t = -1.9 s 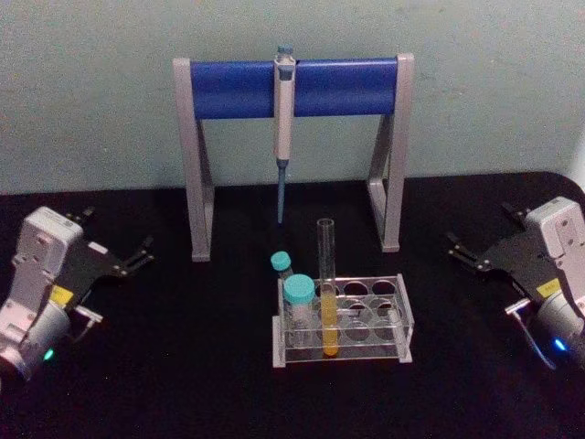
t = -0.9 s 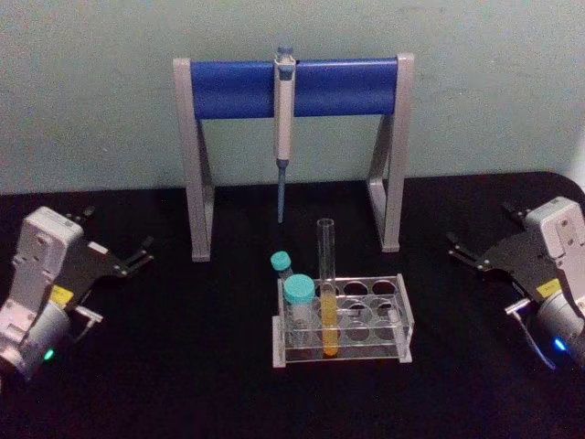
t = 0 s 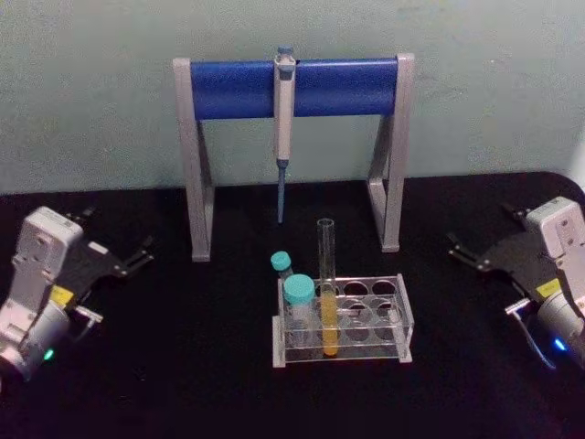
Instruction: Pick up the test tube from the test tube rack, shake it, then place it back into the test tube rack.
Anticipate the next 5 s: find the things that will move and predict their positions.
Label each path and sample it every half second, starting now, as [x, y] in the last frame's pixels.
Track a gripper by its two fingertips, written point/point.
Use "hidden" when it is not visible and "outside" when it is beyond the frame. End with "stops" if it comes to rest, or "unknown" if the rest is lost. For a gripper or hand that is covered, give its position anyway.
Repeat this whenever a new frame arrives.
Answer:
robot's right gripper: [454, 234]/[506, 206] [454, 234]/[506, 206] [448, 244]/[501, 215] [404, 273]/[451, 241] [351, 287]/[390, 252] [320, 276]/[357, 241] [309, 266]/[344, 231] [303, 266]/[338, 232] [303, 267]/[338, 233] [306, 263]/[335, 235] [315, 254]/[327, 243]

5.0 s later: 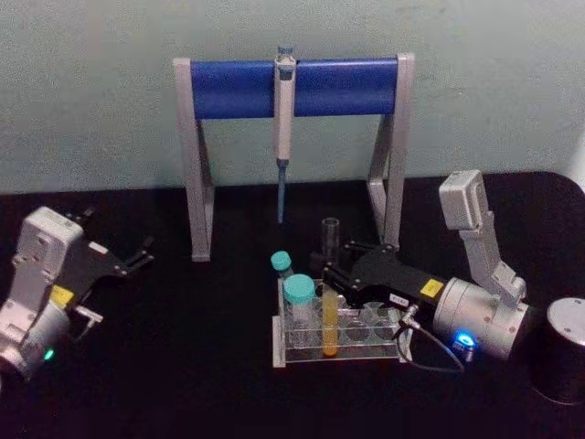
glass test tube with orange liquid: [330, 287] [333, 286] [329, 287] [332, 266] [335, 245] [339, 212] [343, 192] [354, 191] [354, 210] [331, 207] [349, 198]
robot's right gripper: [315, 254]/[327, 243] [318, 253]/[326, 245] [313, 258]/[321, 248] [313, 258]/[322, 248] [321, 223]/[330, 212] [326, 176]/[335, 165] [332, 161]/[341, 153] [345, 159]/[355, 151] [338, 188]/[348, 179] [319, 173]/[328, 164] [339, 165]/[349, 156]

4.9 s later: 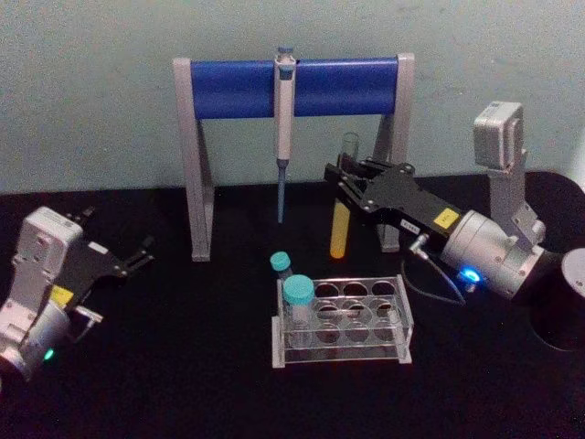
glass test tube with orange liquid: [345, 196] [367, 209] [353, 221] [342, 211] [349, 200] [355, 202] [360, 224] [362, 231] [360, 215] [359, 200] [358, 197]
robot's right gripper: [334, 165]/[344, 157] [363, 175]/[374, 166] [335, 202]/[344, 192] [326, 176]/[336, 166] [339, 169]/[349, 161] [349, 166]/[360, 158] [371, 191]/[382, 181] [331, 196]/[340, 186] [342, 169]/[353, 160] [347, 167]/[358, 159] [348, 167]/[358, 158]

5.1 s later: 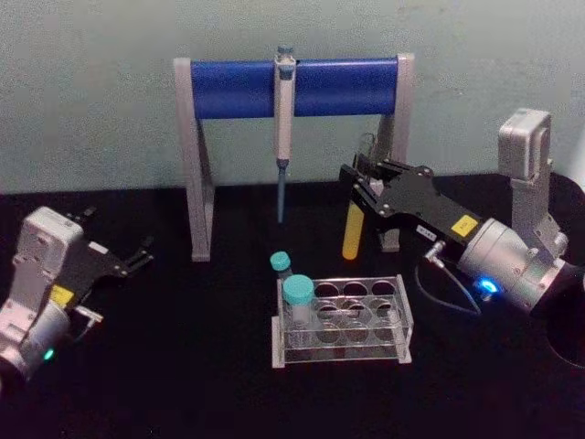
glass test tube with orange liquid: [358, 197] [355, 210] [349, 237] [342, 251] [336, 259] [334, 270] [332, 281] [331, 284] [330, 286] stops
robot's right gripper: [348, 166]/[359, 157] [345, 177]/[355, 168] [337, 209]/[345, 199] [330, 222]/[338, 212] [324, 230]/[332, 220] [321, 240]/[329, 231] [318, 253]/[327, 243] [318, 257]/[326, 248] [318, 257]/[326, 248] [308, 265]/[333, 239] [304, 271]/[338, 234]

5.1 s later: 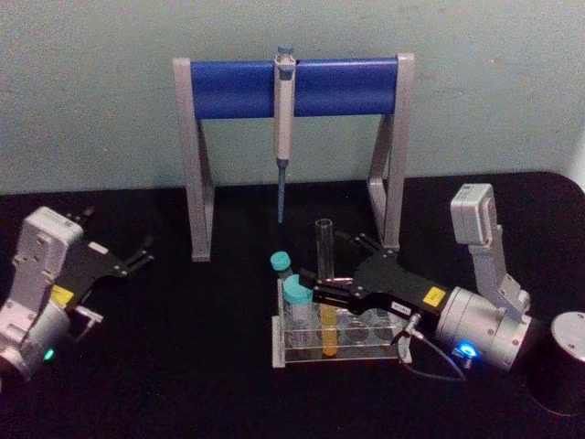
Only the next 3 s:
robot's right gripper: [304, 271]/[338, 234] [323, 222]/[363, 179] [415, 202]/[472, 175] [436, 260]/[493, 245] [430, 282]/[484, 269] stops

